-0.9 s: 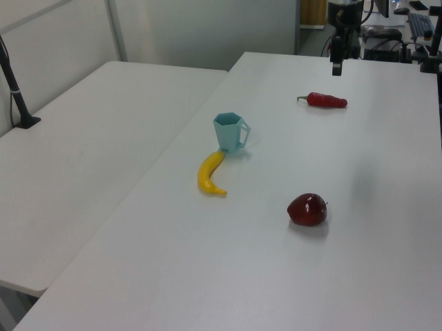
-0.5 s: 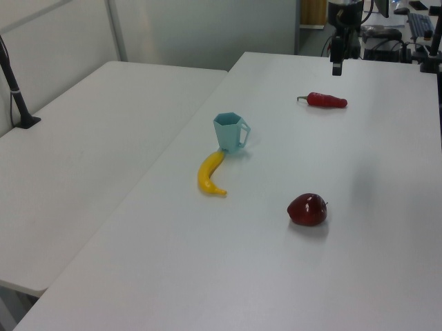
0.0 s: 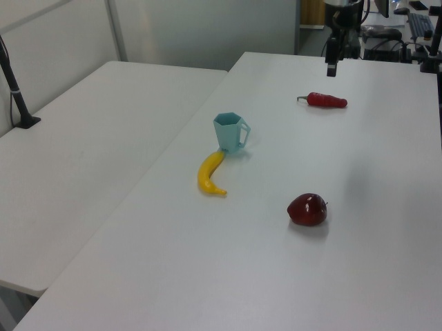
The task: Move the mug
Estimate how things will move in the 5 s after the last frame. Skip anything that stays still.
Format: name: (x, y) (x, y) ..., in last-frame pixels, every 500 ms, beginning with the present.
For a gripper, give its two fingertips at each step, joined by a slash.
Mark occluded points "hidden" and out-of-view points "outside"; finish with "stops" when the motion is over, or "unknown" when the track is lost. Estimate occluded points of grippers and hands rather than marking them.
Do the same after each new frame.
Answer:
teal hexagonal mug: (230, 132) (230, 132) (230, 132) (230, 132) (230, 132) (230, 132) (230, 132) (230, 132) (229, 132) (227, 129) (242, 115)
gripper: (340, 60)/(332, 75) (317, 69)/(309, 84) (288, 84)/(279, 99) (266, 107)/(256, 121) (257, 125)/(248, 140) (252, 132)/(244, 145) (251, 137)/(245, 145) (249, 139)/(244, 144) (246, 138)/(243, 142) (244, 133)/(241, 137) (260, 116)/(257, 120)

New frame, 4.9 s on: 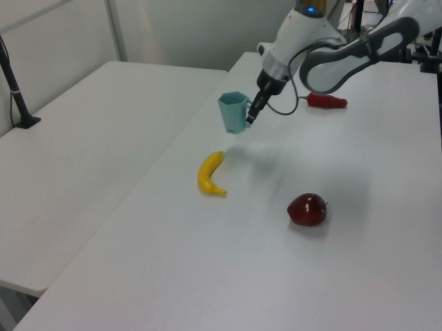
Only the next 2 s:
teal hexagonal mug: (235, 112) (284, 129) (308, 142) (313, 143) (317, 144)
gripper: (253, 118)/(251, 121) (303, 131)/(301, 135) (327, 144)/(326, 149) (344, 146)/(341, 157) (342, 98)/(336, 117)

